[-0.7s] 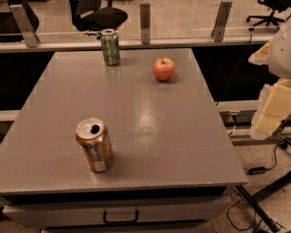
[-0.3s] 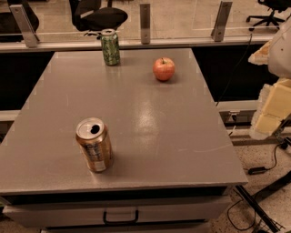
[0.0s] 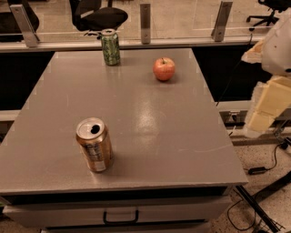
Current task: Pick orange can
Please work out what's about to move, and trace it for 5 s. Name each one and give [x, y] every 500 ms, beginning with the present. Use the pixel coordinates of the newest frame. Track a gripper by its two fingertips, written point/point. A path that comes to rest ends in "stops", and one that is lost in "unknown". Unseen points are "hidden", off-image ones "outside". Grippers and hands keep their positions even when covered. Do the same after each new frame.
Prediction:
orange can: [95, 145] [95, 145] [95, 145] [95, 145] [95, 145] [95, 145] [95, 141] [100, 132] [111, 118] [120, 110] [124, 111]
robot gripper: [250, 134]/[243, 58] [211, 132]/[205, 58] [169, 139]/[167, 66] [130, 154]/[130, 79] [100, 173]/[99, 94] [92, 169]/[90, 103] [90, 154]/[89, 113] [95, 140]/[94, 113] [106, 124]/[105, 102] [115, 115]/[113, 95] [119, 117]/[117, 99]

